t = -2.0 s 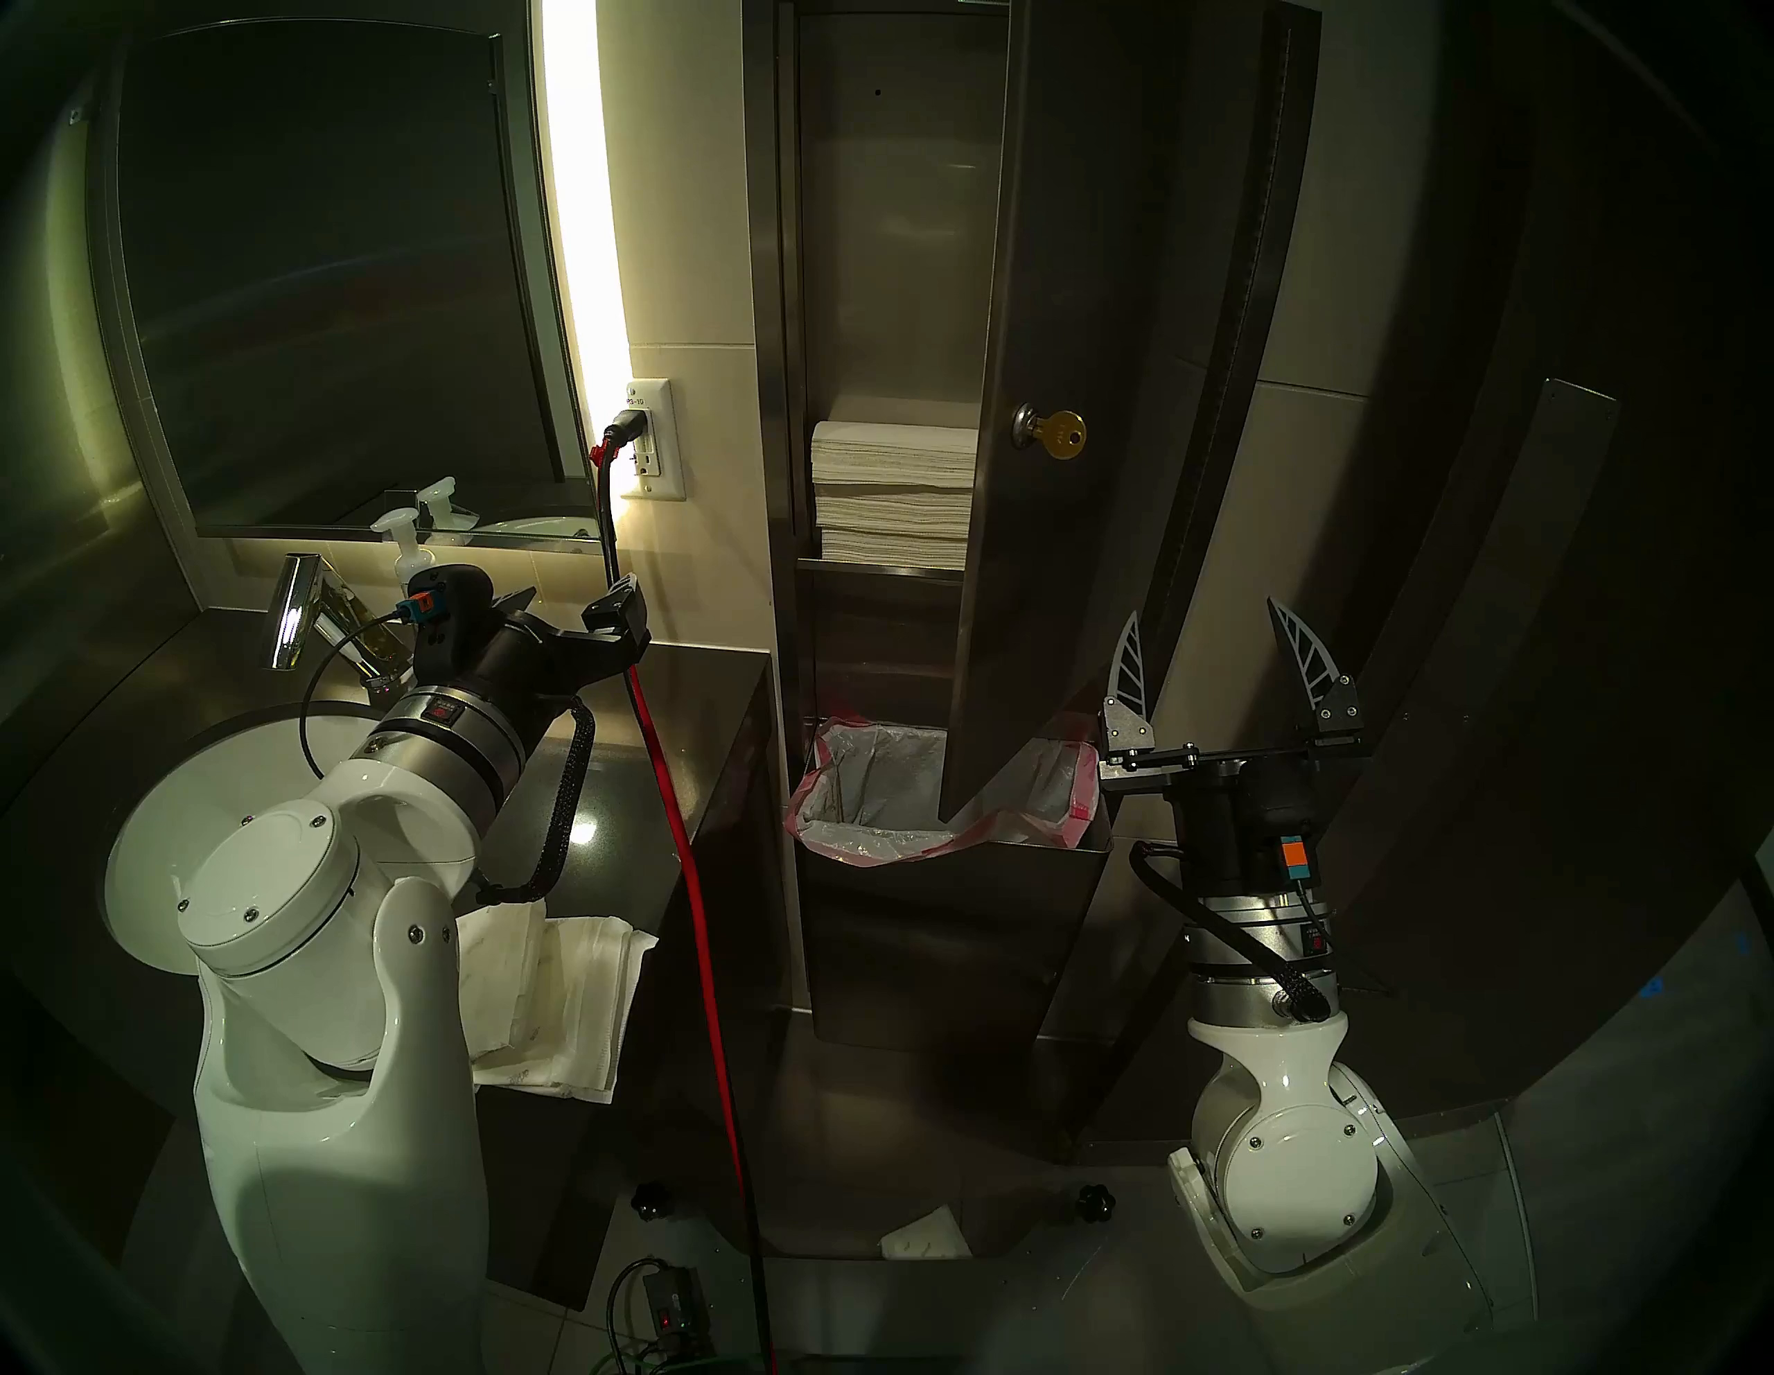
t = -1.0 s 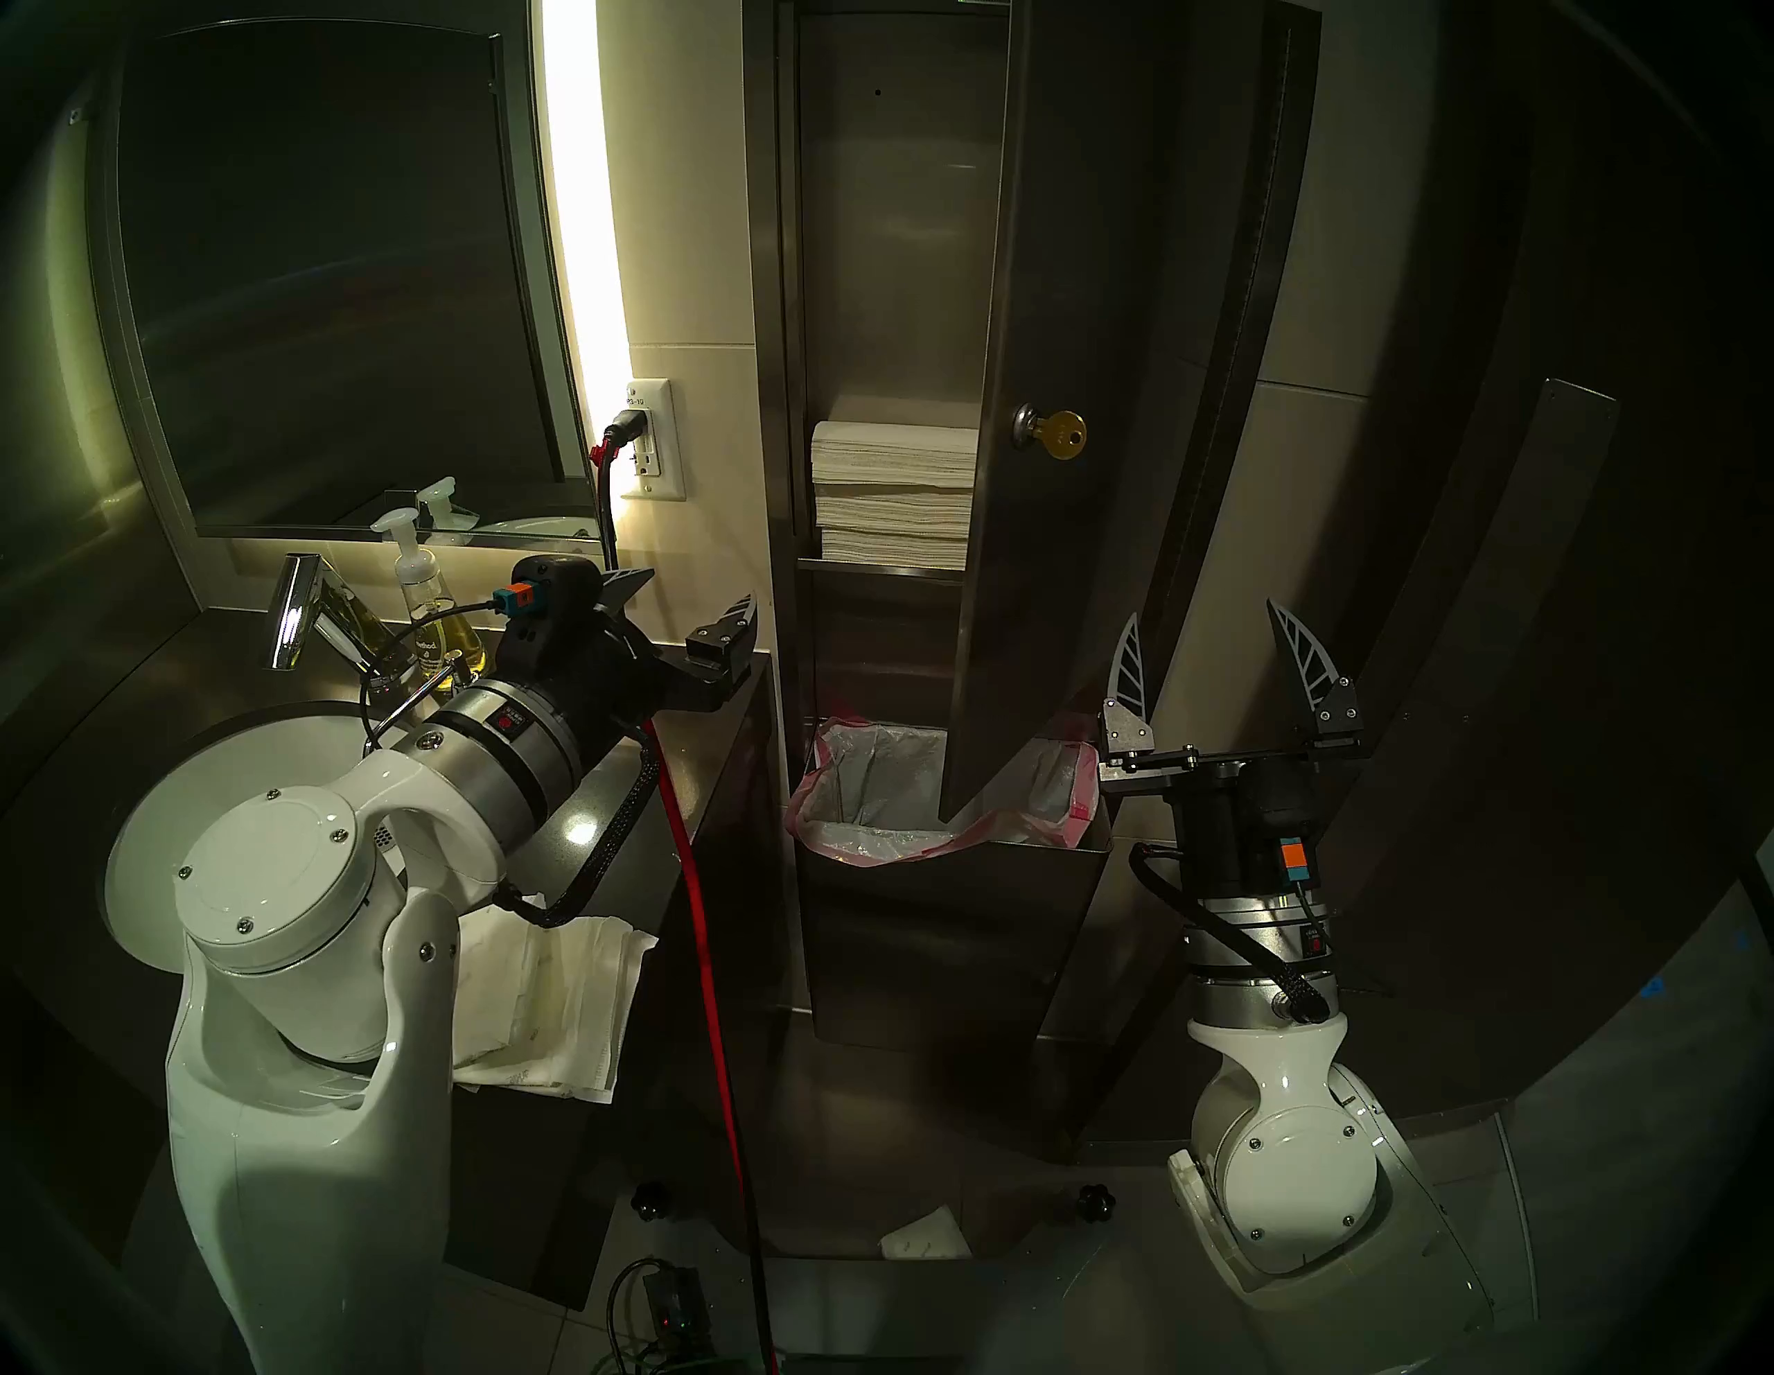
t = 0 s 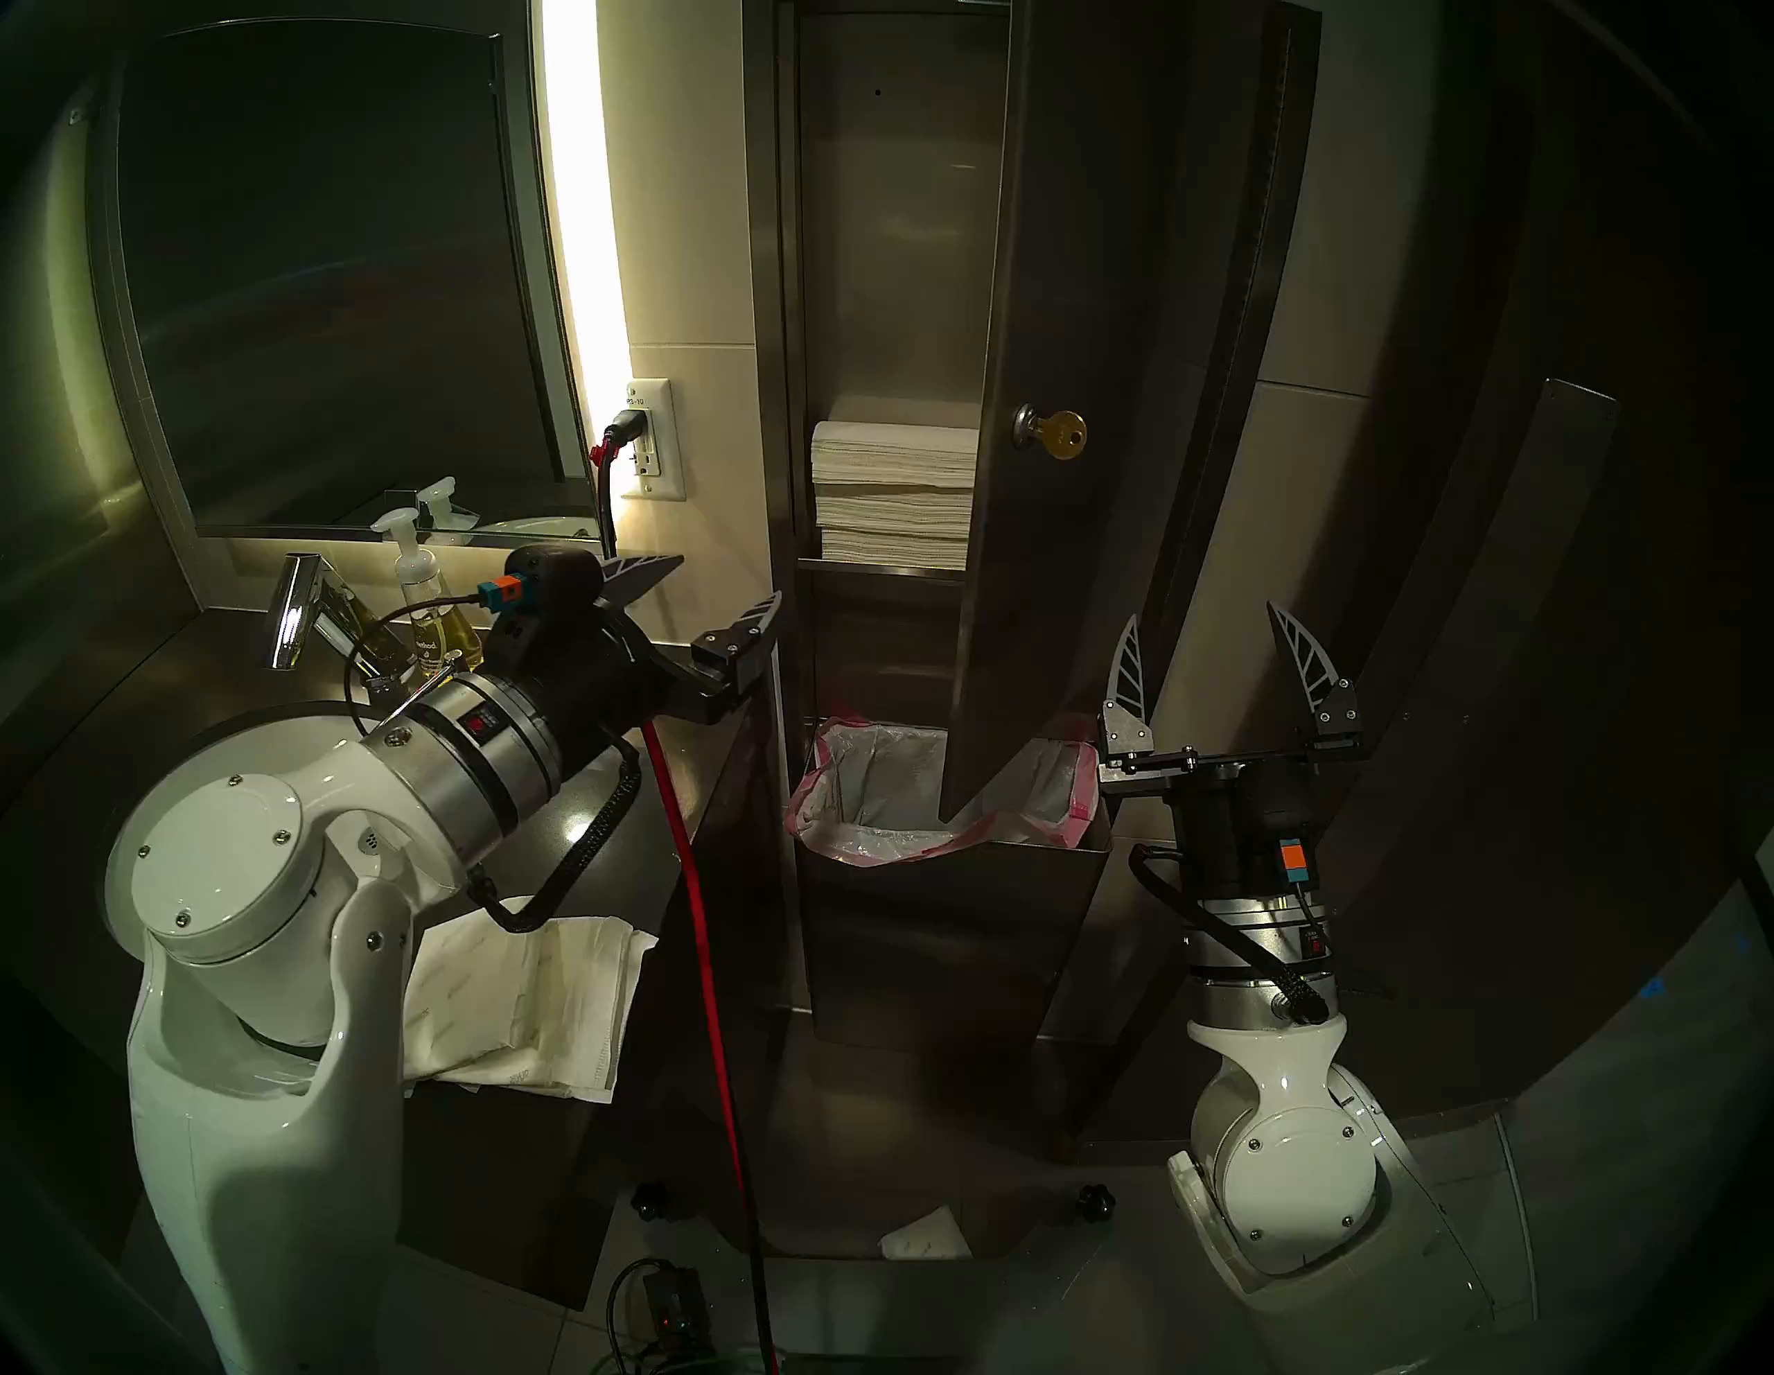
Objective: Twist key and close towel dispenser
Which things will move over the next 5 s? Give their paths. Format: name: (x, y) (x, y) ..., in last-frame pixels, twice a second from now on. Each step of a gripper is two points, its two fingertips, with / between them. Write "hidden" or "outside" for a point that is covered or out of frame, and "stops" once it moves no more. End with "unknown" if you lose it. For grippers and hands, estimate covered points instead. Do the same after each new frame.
steel towel dispenser door: (1103, 349) (1103, 349) (1103, 349) (1103, 349) (1103, 349) (1103, 349) (1103, 349) (1103, 349) (1086, 347) (1049, 338) (1033, 332)
robot's left gripper: (643, 582)/(740, 622) (663, 577)/(755, 616) (714, 536)/(795, 573) (788, 543)/(858, 590) (855, 514)/(937, 564) (904, 488)/(1001, 525) (945, 480)/(1053, 516) (906, 499)/(1016, 533) (886, 503)/(997, 546) (807, 497)/(916, 544) (741, 493)/(848, 547)

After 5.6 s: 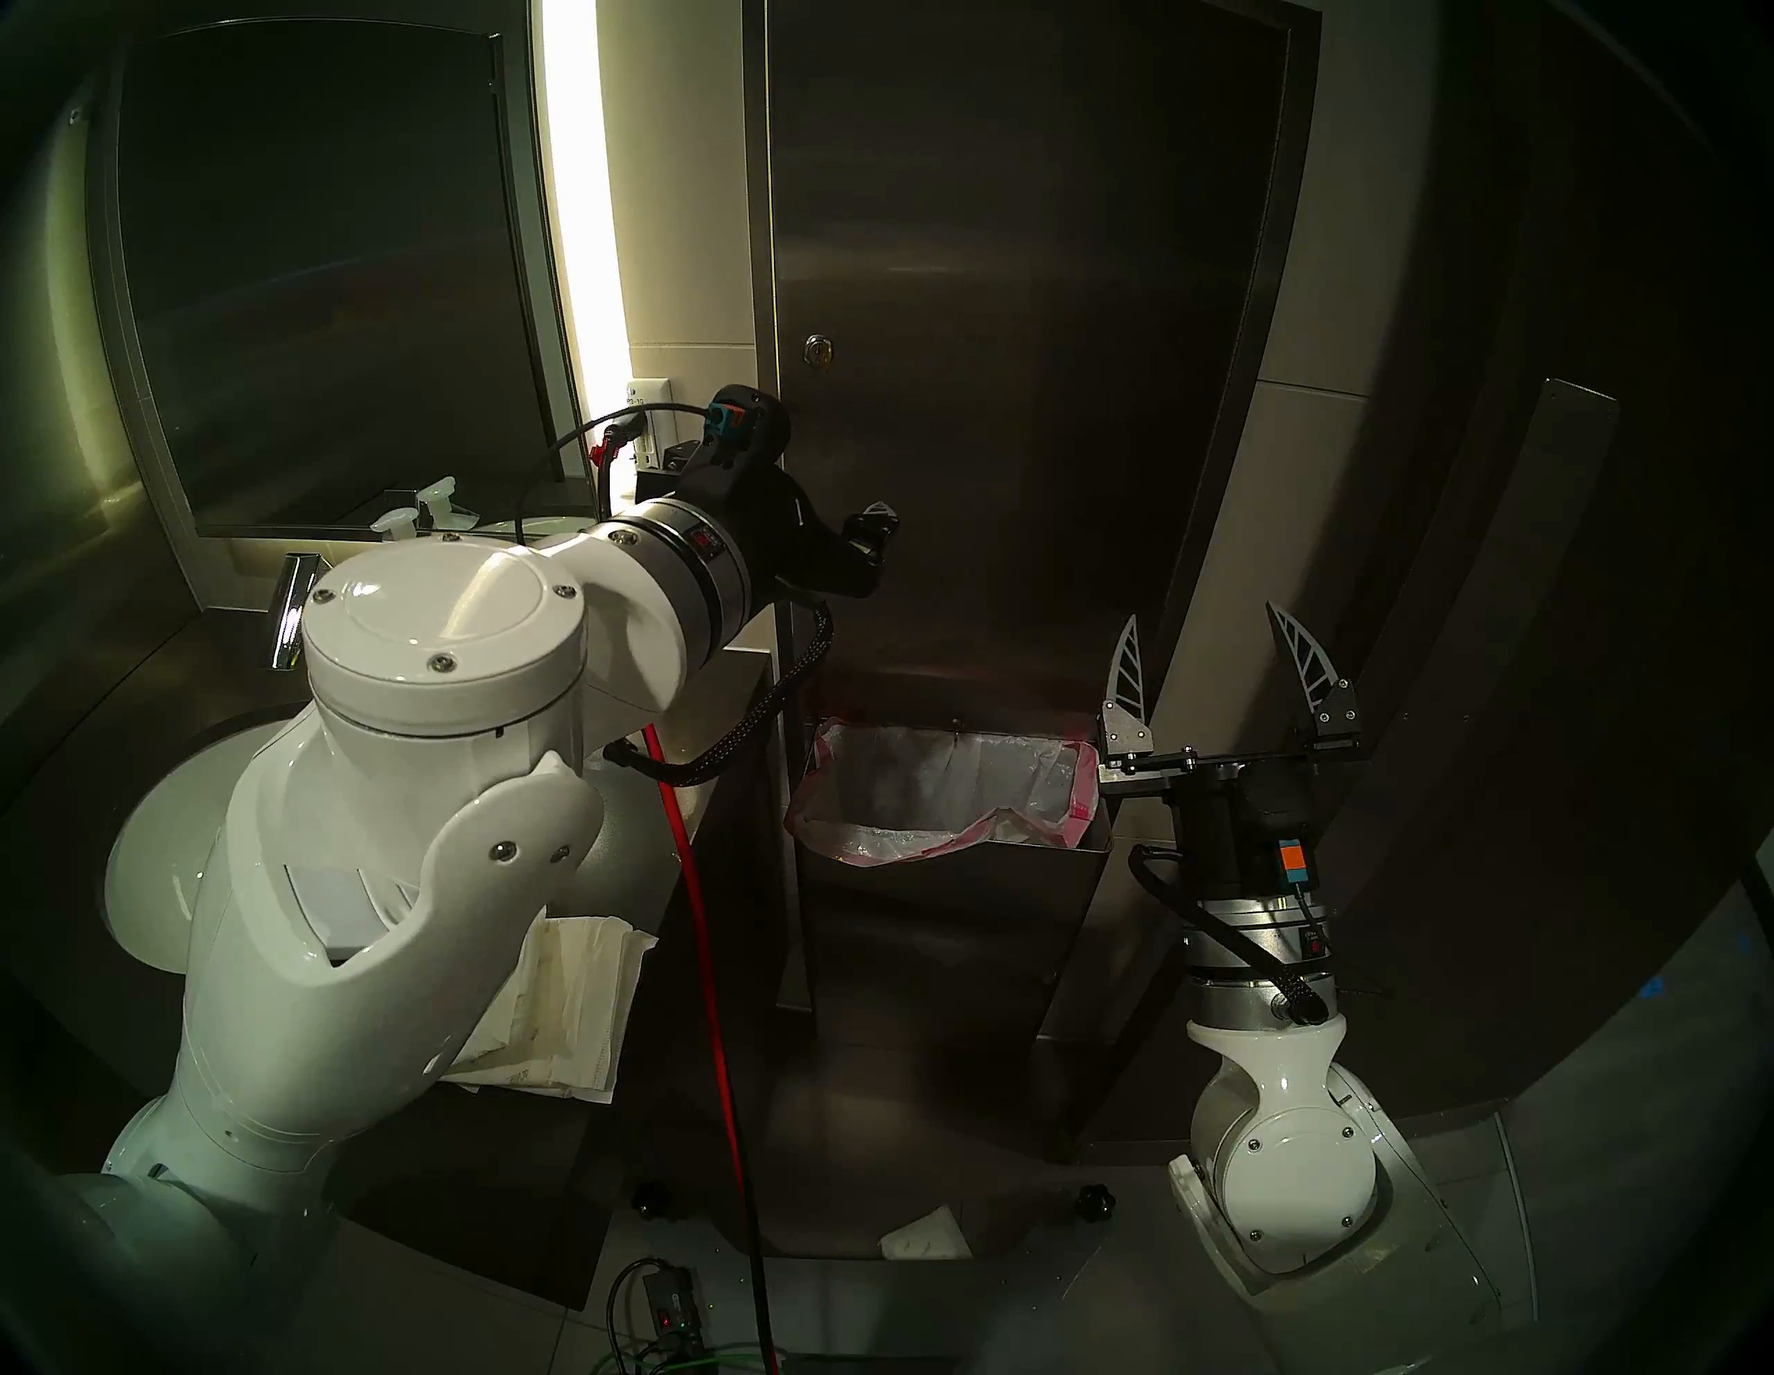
robot's left gripper: (746, 474)/(857, 518) (820, 485)/(824, 487) (823, 499)/(827, 500) (797, 476)/(801, 477) (786, 478)/(790, 480) (781, 437)/(784, 438) (818, 415)/(821, 416) (842, 418)/(845, 419) (859, 372)/(862, 373) (824, 423)/(828, 424) (793, 470)/(797, 471)

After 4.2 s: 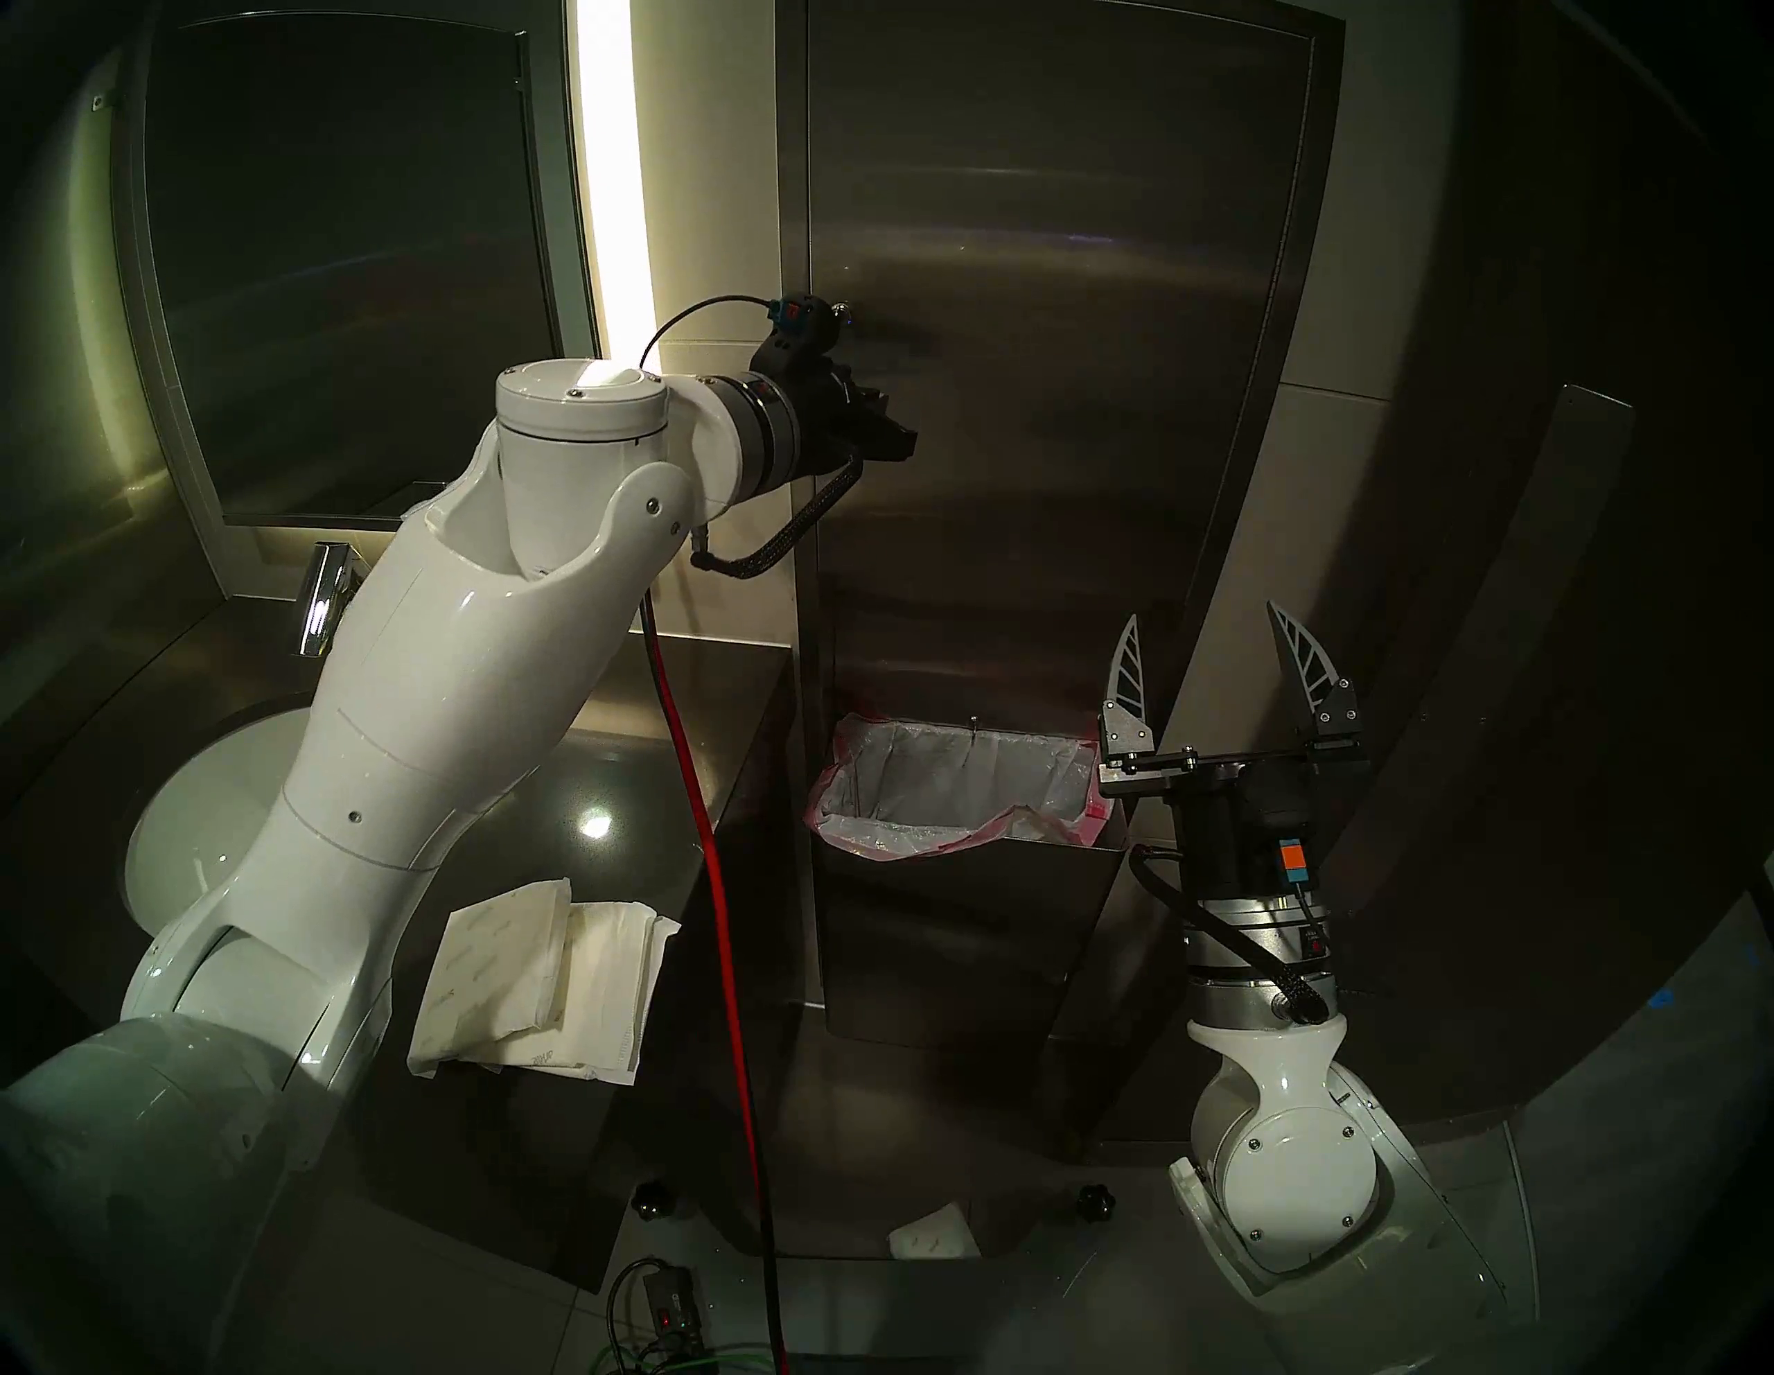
robot's left gripper: (861, 394)/(865, 395) (798, 432)/(802, 434) (790, 498)/(794, 499) (748, 549)/(752, 550) (691, 630)/(695, 629) (648, 671)/(651, 671) (663, 659)/(667, 658) (634, 654)/(638, 653) (626, 649)/(630, 648) (611, 654)/(636, 651) (608, 656)/(633, 654)

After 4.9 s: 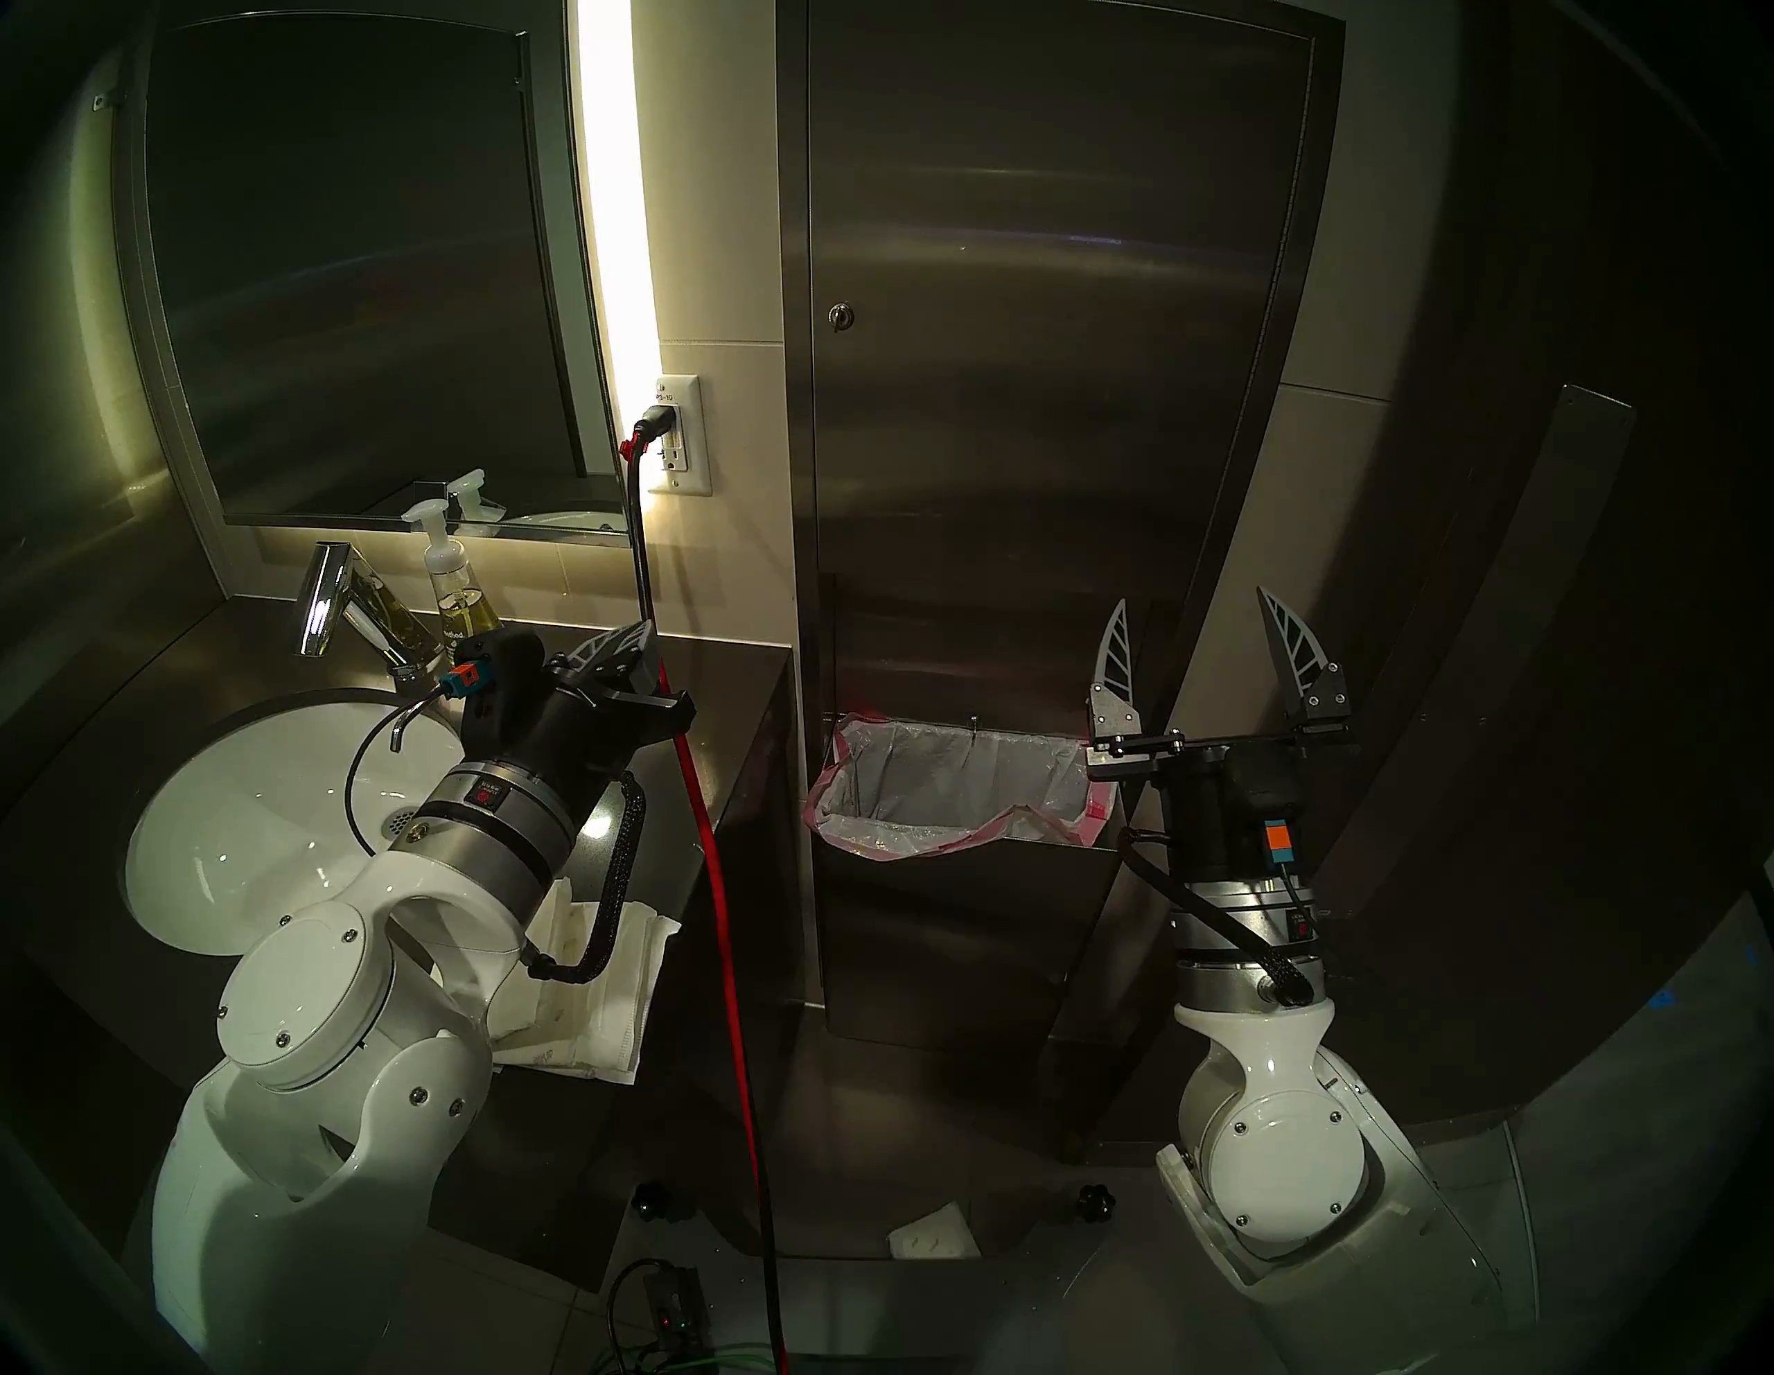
robot's left gripper: (608, 656)/(634, 654) (571, 645)/(671, 640) stops
robot's right gripper: (1271, 653)/(1138, 665) (1235, 638)/(1103, 654) (1196, 587)/(1069, 598) (1114, 524)/(990, 536) (1065, 439)/(941, 450) (1006, 383)/(884, 392) (954, 341)/(837, 349) (936, 346)/(830, 351) (915, 341)/(816, 345) (920, 329)/(820, 327) (926, 363)/(828, 360)

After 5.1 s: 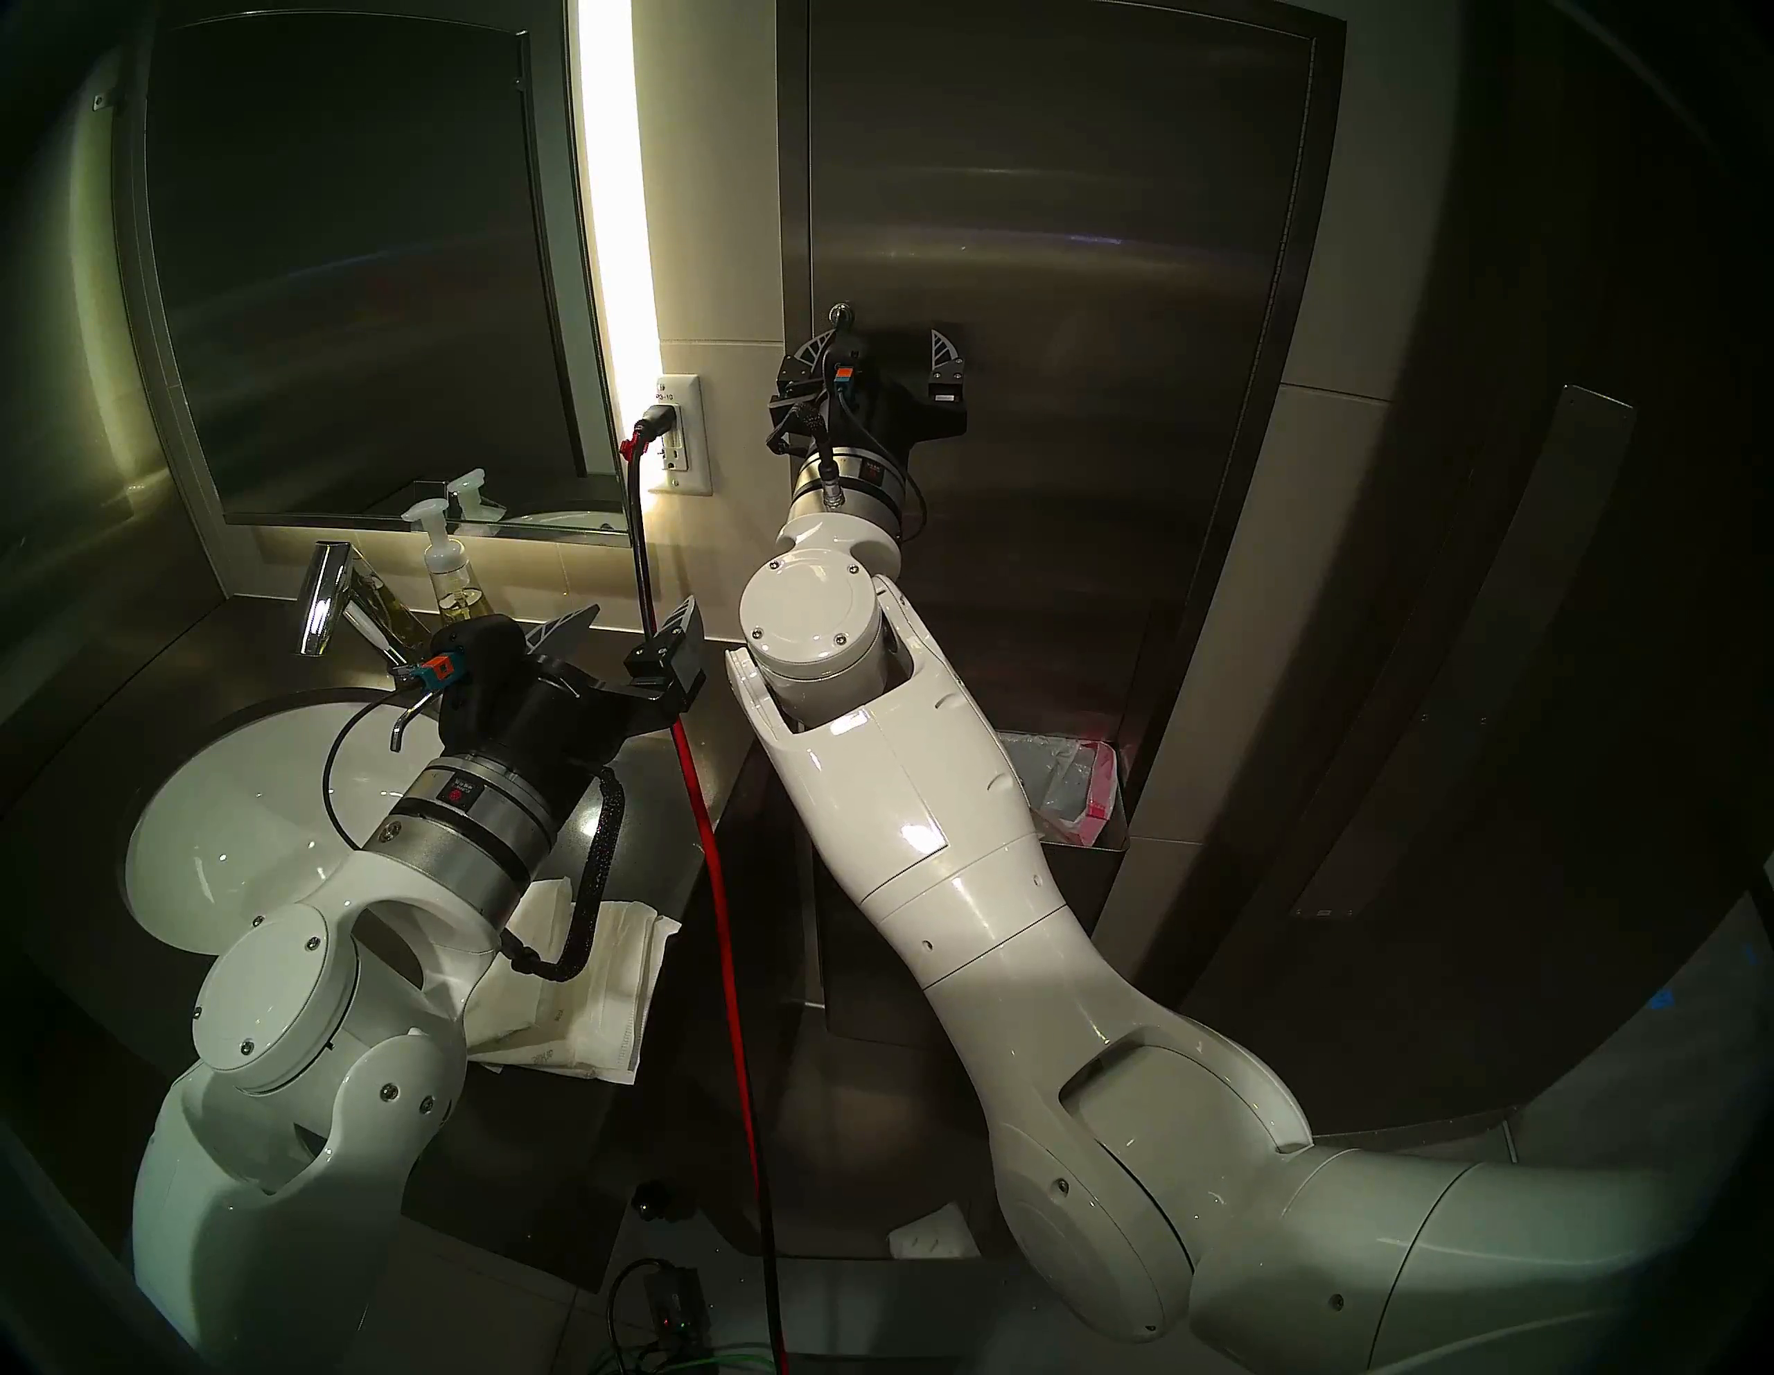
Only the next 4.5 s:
robot's right gripper: (928, 363)/(830, 359) (890, 360)/(888, 359) (891, 367)/(878, 365) (1009, 409)/(903, 398) (1112, 465)/(997, 451) (1158, 539)/(1039, 535) (1167, 600)/(1048, 604) (1156, 611)/(1033, 620) (1168, 639)/(1040, 646) (1184, 644)/(1054, 649)

